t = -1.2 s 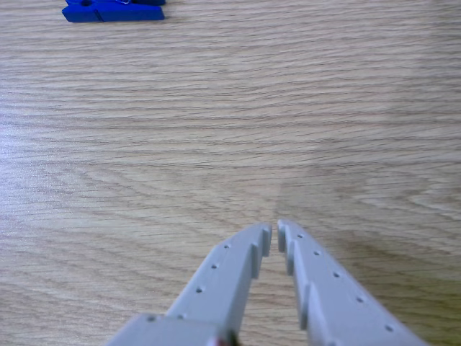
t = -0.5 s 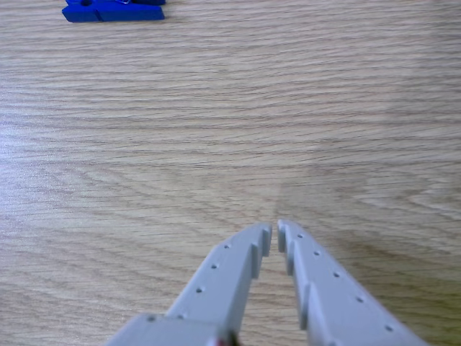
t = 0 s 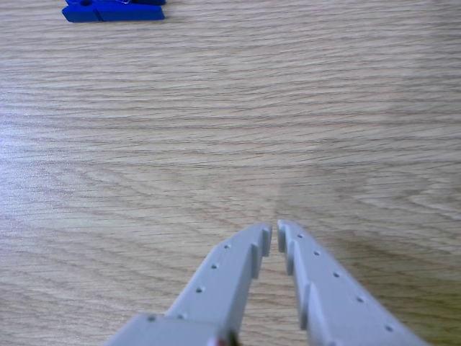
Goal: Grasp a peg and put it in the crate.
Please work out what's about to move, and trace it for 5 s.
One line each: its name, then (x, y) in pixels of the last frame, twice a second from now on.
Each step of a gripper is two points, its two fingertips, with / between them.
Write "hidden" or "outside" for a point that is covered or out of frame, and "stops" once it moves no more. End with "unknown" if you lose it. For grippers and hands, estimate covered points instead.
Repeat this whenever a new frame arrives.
blue clothes peg: (114, 9) (114, 9) (114, 9) (114, 9) hidden (344, 7) hidden (428, 200) (316, 199) (230, 180) (216, 208)
white robot gripper: (267, 226)/(282, 223) (267, 226)/(282, 223) (267, 226)/(282, 223) (267, 226)/(282, 223) (267, 225)/(283, 223) (267, 225)/(283, 222) (267, 225)/(283, 223) (267, 225)/(283, 223) (255, 224)/(283, 223) (160, 224)/(283, 223) (160, 222)/(282, 223)

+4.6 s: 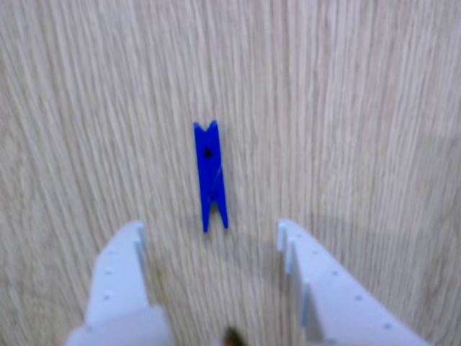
blue clothes peg: (210, 175) (218, 216) (237, 240) (256, 245) (264, 248) stops
white robot gripper: (140, 224)/(282, 223) (165, 221)/(282, 223) (209, 221)/(282, 223) (236, 222)/(284, 223) (246, 222)/(285, 223) stops

